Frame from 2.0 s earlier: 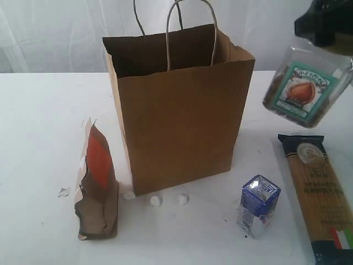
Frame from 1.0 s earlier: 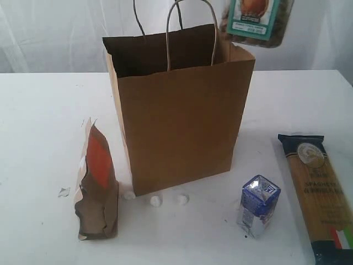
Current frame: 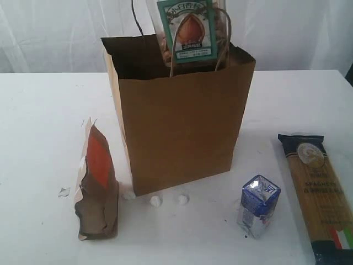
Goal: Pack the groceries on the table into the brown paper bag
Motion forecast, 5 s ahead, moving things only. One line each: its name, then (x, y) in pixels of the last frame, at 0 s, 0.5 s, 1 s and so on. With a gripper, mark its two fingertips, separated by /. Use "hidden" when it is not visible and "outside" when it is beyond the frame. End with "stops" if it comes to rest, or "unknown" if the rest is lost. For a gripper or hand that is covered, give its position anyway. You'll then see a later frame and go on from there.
clear nut jar with gold lid: (189, 22) (178, 40) (164, 63) (165, 69) (166, 76) (168, 82) (173, 88) (181, 86) (200, 70) (204, 67) (204, 67)
robot's right gripper: outside outside (125, 18)/outside (124, 20)/outside (132, 32)/(176, 1) (131, 43)/(176, 19) (138, 49)/(185, 27) (146, 42)/(197, 25) (140, 21)/(193, 4) outside outside

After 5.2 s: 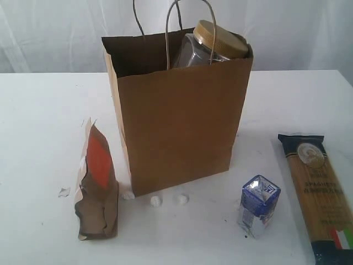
blue and white milk carton: (259, 206) (259, 206) (259, 206) (259, 206) (259, 206) (259, 206) (259, 206) (259, 206) (259, 206) (253, 185) (245, 158)
robot's right gripper: outside (308, 42)/(308, 42) (290, 124)/(290, 124) (306, 111)/(306, 111) (328, 132)/(328, 132) (316, 151)/(338, 146) (283, 181)/(326, 156) (248, 202)/(282, 166) (242, 212)/(273, 177) (245, 213)/(263, 194) (235, 162)/(257, 145)

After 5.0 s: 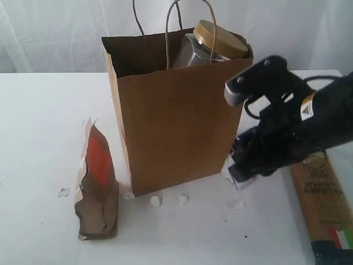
blue and white milk carton: (245, 158) (145, 91) (111, 21) hidden hidden hidden hidden hidden hidden hidden hidden
robot's right gripper: (235, 162)/(257, 145) (138, 97)/(162, 70) (104, 19)/outside (130, 27)/outside (130, 63)/(148, 39) (126, 68)/(152, 37) (129, 67)/(155, 36) (129, 21)/outside (142, 8)/outside (247, 63)/(274, 34) (304, 153)/(309, 146)

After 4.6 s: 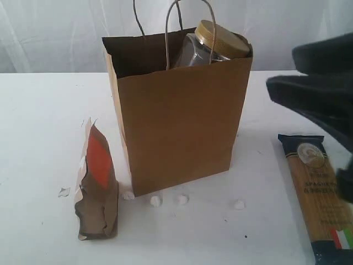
robot's right gripper: (268, 92)/(294, 62) (302, 155)/(303, 154) (292, 177)/(292, 177) (279, 220)/(279, 220) (323, 220)/(323, 220) (332, 223)/(332, 223) stops

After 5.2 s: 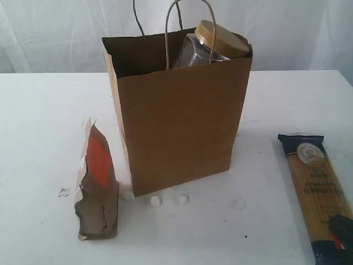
brown pouch with orange label: (97, 183) (97, 183) (97, 183) (97, 183) (97, 183) (97, 183) (97, 183) (97, 183) (97, 183) (91, 180) (84, 176)
robot's left gripper: outside outside outside outside (17, 18)/(19, 18) (25, 6)/(27, 5) (7, 86)/(35, 87) (22, 94)/(74, 86) (58, 119)/(121, 118) (63, 141)/(124, 139) (84, 164)/(92, 164)

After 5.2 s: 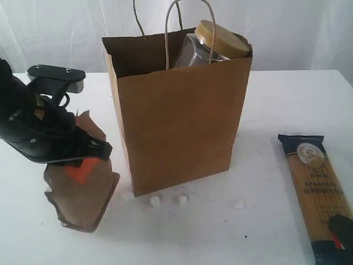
clear nut jar with gold lid: (204, 67) (204, 67) (204, 67) (204, 67) (204, 67) (204, 67) (204, 67) (209, 69) (222, 69) (226, 68) (228, 68)
brown pouch with orange label: (81, 174) (45, 150) (44, 17) (90, 9) (128, 6) (131, 23) (130, 44) (135, 63) (143, 71) (147, 72) (149, 73)
brown paper bag with handles: (178, 113) (178, 113) (178, 113) (178, 113) (177, 113) (177, 113) (174, 114) (173, 114) (182, 108) (185, 106) (186, 104)
robot's left gripper: (78, 156)/(86, 157) (35, 129)/(44, 129) outside outside outside outside (127, 18)/(135, 18) (136, 55)/(143, 56) (145, 65)/(151, 66) (144, 68)/(150, 69) (144, 66)/(161, 68)

